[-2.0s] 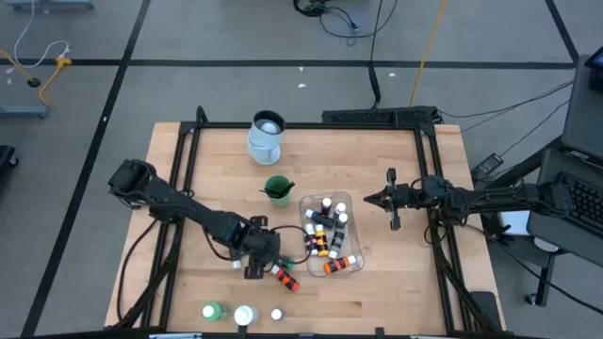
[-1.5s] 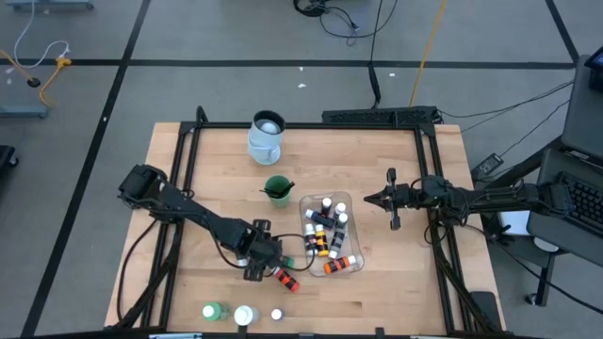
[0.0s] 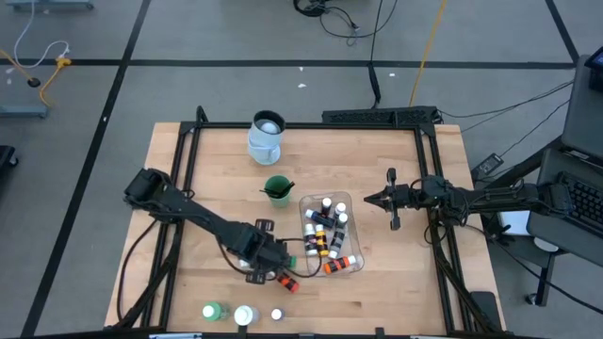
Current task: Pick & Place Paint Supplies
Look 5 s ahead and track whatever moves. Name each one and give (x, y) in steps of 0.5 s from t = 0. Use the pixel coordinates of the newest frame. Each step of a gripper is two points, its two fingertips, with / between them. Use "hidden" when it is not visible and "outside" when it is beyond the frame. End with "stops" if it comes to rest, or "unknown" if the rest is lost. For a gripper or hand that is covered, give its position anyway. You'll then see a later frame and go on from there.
green paint bottle: (282, 260) (282, 259) hidden (284, 234) (296, 216) (311, 199) (321, 212) (331, 225) (334, 227) stops
robot's left gripper: (271, 247)/(269, 258) (275, 248)/(271, 264) (271, 249)/(270, 256) (269, 232)/(267, 240) (289, 207)/(287, 211) (300, 187)/(297, 188) (313, 206)/(311, 212) (329, 223)/(328, 232) (329, 217)/(328, 226) stops
robot's right gripper: (366, 201)/(366, 201) (366, 201)/(366, 201) (365, 202)/(365, 201) (365, 202)/(365, 201) (365, 202)/(365, 201) (360, 208)/(358, 198) (345, 219)/(343, 202) (341, 233)/(340, 214) (344, 242)/(341, 223) (343, 236)/(340, 220) (343, 233)/(342, 224)

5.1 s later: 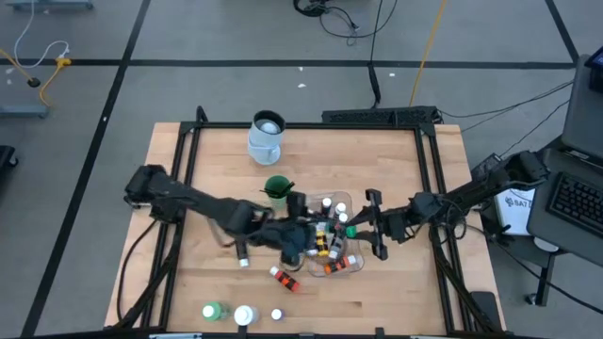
green paint bottle: (337, 230) (360, 264) (359, 265) (358, 266) (352, 257) (352, 255) (347, 250) (328, 242) (313, 235) hidden hidden
robot's left gripper: (320, 216)/(319, 232) (304, 237)/(299, 262) (327, 249)/(318, 269) (345, 249)/(335, 274) (347, 247)/(339, 269) (346, 249)/(339, 267) (344, 252)/(341, 259) (330, 242)/(329, 249) (302, 229)/(301, 237) (317, 226)/(314, 233) (316, 215)/(311, 220)
robot's right gripper: (347, 235)/(345, 225) (373, 269)/(370, 261) (375, 274)/(372, 267) (372, 273)/(370, 266) (366, 266)/(365, 259) (365, 263)/(364, 256) (362, 259)/(361, 252) (355, 246)/(354, 234) (366, 244)/(363, 229) (372, 227)/(372, 213) (372, 228)/(372, 214)

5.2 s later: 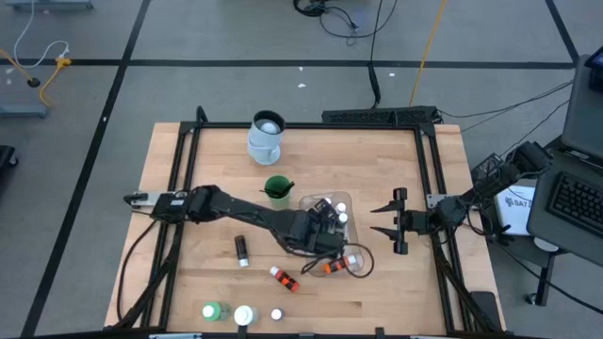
robot's left gripper: (313, 216)/(308, 220) (306, 201)/(301, 205) (313, 196)/(307, 198) (324, 192)/(316, 195) (331, 190)/(323, 194) (293, 178)/(292, 188) (250, 215)/(251, 225) (273, 251)/(272, 261) (276, 261)/(271, 279) (277, 261)/(272, 275) (282, 263)/(276, 277)

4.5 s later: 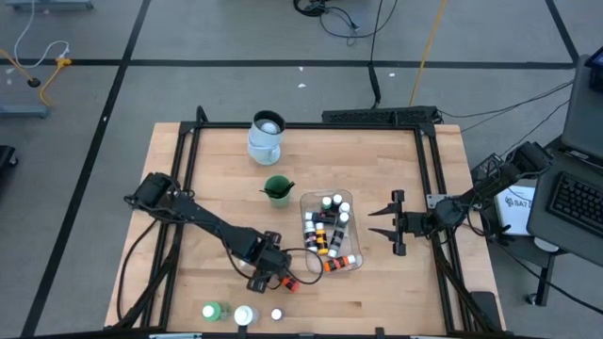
red paint bottle: (285, 278) (285, 278) (285, 275) (293, 252) (307, 225) (328, 212) (330, 215) (331, 216) (341, 219) (354, 237) (353, 236)
robot's left gripper: (277, 261)/(272, 275) (282, 263)/(276, 277) (278, 270)/(276, 276) (277, 245)/(274, 251) (302, 218)/(301, 223) (318, 199)/(318, 205) (321, 202)/(320, 208) (321, 203)/(320, 209) (312, 202)/(308, 222) (333, 222)/(329, 241) (340, 219)/(335, 241)
robot's right gripper: (370, 229)/(370, 217) (370, 229)/(370, 217) (370, 229)/(370, 217) (370, 229)/(370, 217) (364, 233)/(364, 217) (343, 224)/(347, 208) (337, 226)/(340, 211) (338, 224)/(339, 217) (350, 226)/(351, 220) (366, 244)/(367, 238) (364, 246)/(365, 240)

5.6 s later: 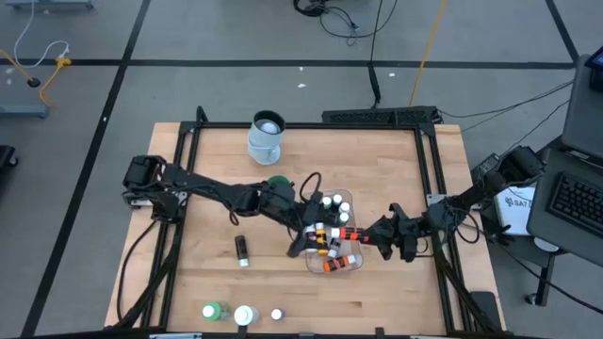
red paint bottle: (351, 234) (349, 230) (349, 228) (335, 222) (318, 216) hidden hidden hidden hidden (318, 200) (318, 200)
robot's left gripper: (339, 228)/(330, 250) (340, 219)/(335, 242) (339, 222)/(337, 232) (331, 220)/(330, 227) (306, 204)/(306, 212) (307, 199)/(307, 205) (310, 196)/(310, 202) (316, 192)/(316, 201) (299, 183)/(299, 200) (250, 212)/(249, 227) (239, 222)/(233, 234)
robot's right gripper: (360, 241)/(362, 235) (359, 236)/(361, 230) (359, 234)/(360, 228) (359, 229)/(361, 218) (368, 239)/(367, 225) (366, 240)/(366, 228) stops

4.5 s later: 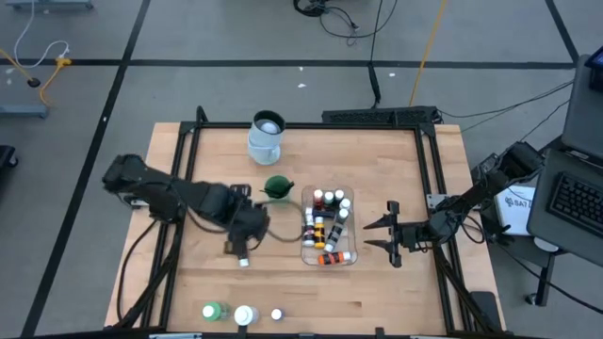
dark brown paint bottle: (241, 250) (241, 250) (241, 250) (241, 250) (244, 250) (253, 247) (256, 244) (256, 245) hidden (259, 250) (260, 247)
robot's left gripper: (250, 212)/(249, 227) (239, 222)/(233, 234) (242, 231)/(233, 241) (247, 236)/(234, 247) (250, 241)/(240, 251) (259, 240)/(252, 250) (260, 240)/(255, 250) (263, 240)/(259, 250) (267, 255)/(262, 266) (264, 250)/(258, 268) (265, 247)/(263, 256)

